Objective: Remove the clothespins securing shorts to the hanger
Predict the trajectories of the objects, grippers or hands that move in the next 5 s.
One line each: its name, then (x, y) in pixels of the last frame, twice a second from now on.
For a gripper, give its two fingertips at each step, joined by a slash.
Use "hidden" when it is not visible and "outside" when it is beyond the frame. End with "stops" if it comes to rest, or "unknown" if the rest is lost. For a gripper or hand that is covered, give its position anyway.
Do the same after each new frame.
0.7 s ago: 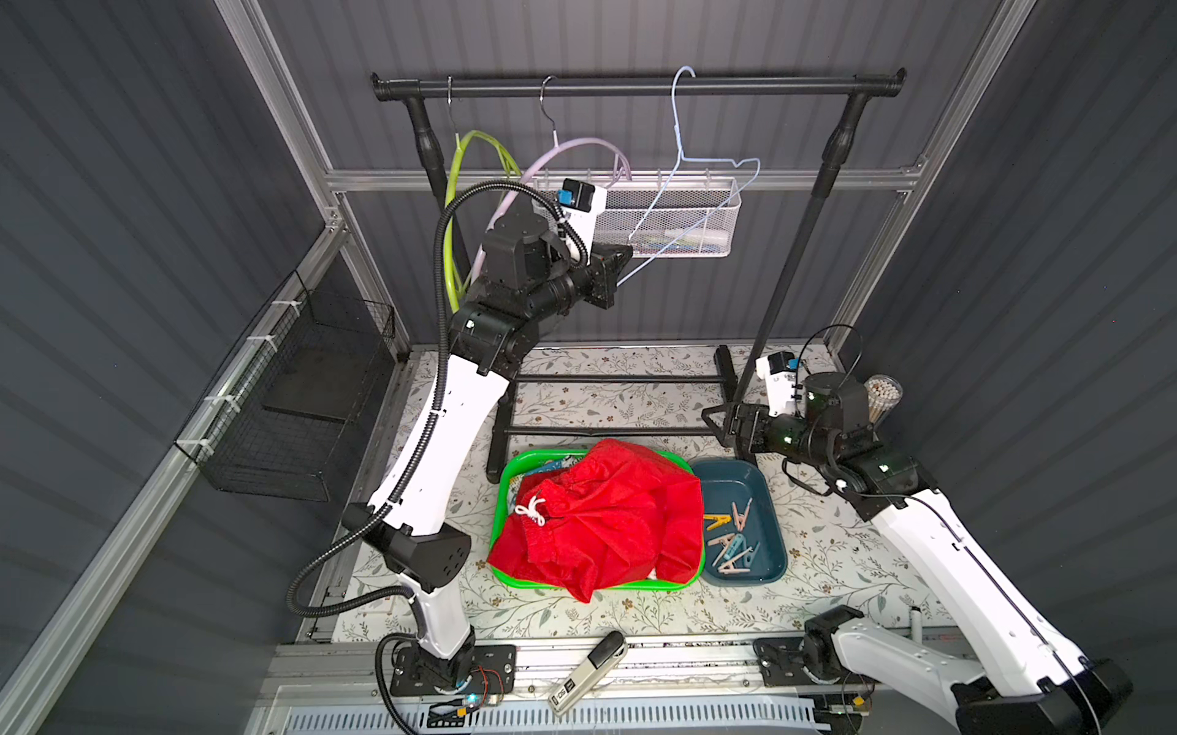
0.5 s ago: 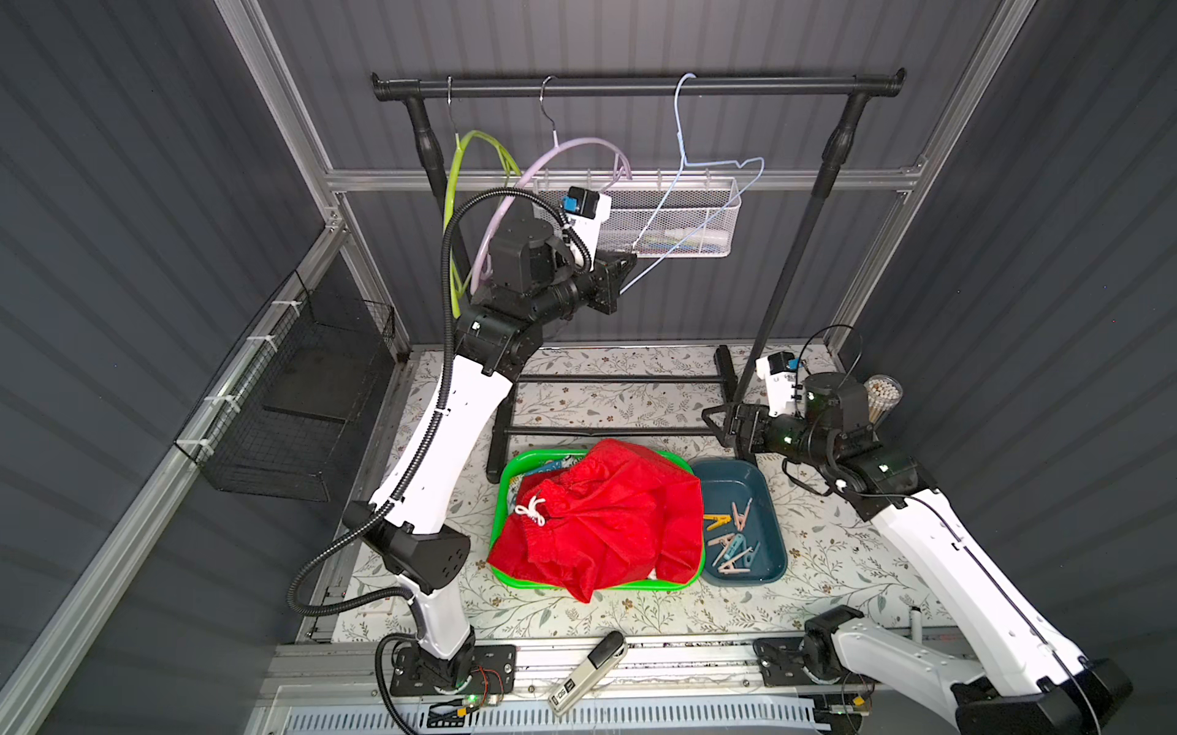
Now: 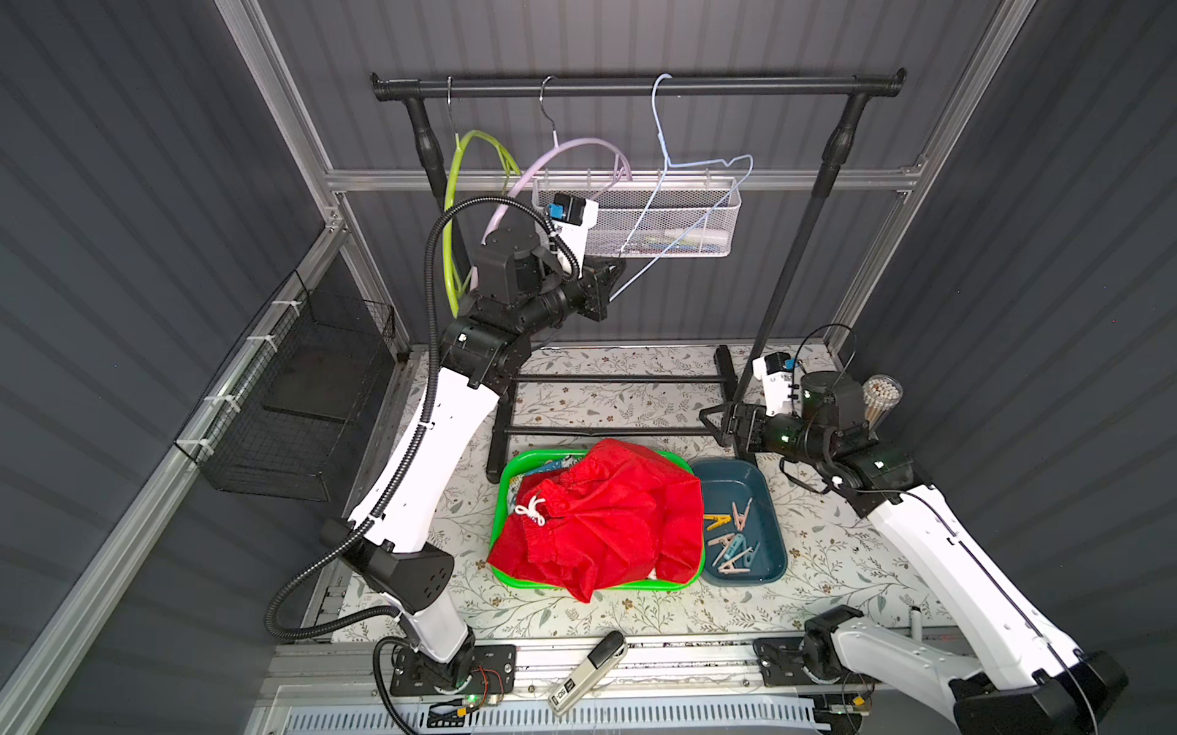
light blue wire hanger: (675, 198) (652, 198) (635, 198) (657, 200) (636, 202) stops
left gripper: (625, 263)/(620, 274) (621, 272)/(625, 279) (618, 277)/(629, 283) (616, 281)/(629, 287) (605, 296)/(618, 301) (584, 346)/(596, 351) (564, 366)/(575, 370) (520, 362)/(522, 380) (476, 371)/(480, 391) (471, 393)/(476, 414) (466, 415)/(471, 437)
right gripper: (699, 413)/(719, 443) (697, 415)/(718, 443) (695, 415)/(717, 443) (695, 408)/(717, 437) (695, 404)/(715, 432) (704, 403)/(719, 430) (722, 394)/(729, 421) (765, 384)/(769, 410) (782, 386)/(783, 412) (778, 399)/(779, 426) (774, 413)/(775, 441)

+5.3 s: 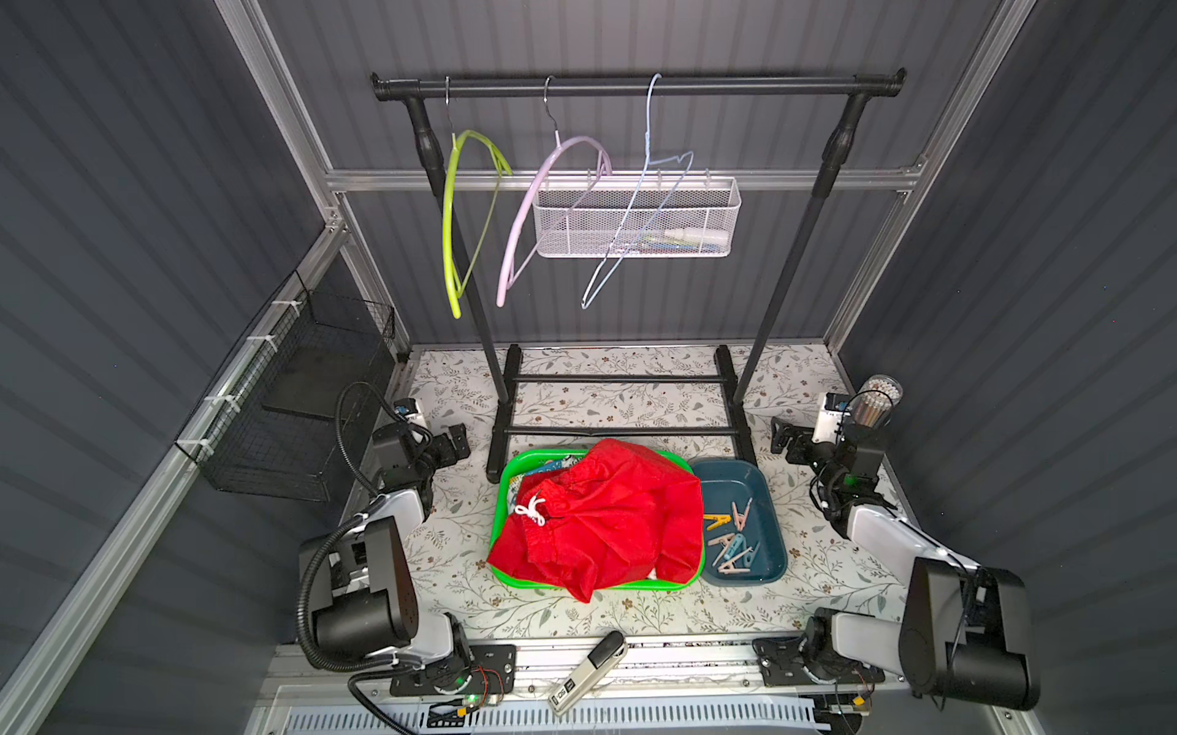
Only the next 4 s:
light blue wire hanger: (638, 204) (638, 203) (641, 203) (652, 205) stops
left gripper: (463, 428)/(469, 450) (469, 426)/(473, 450) (476, 430)/(479, 455) (493, 458)/(494, 477) stops

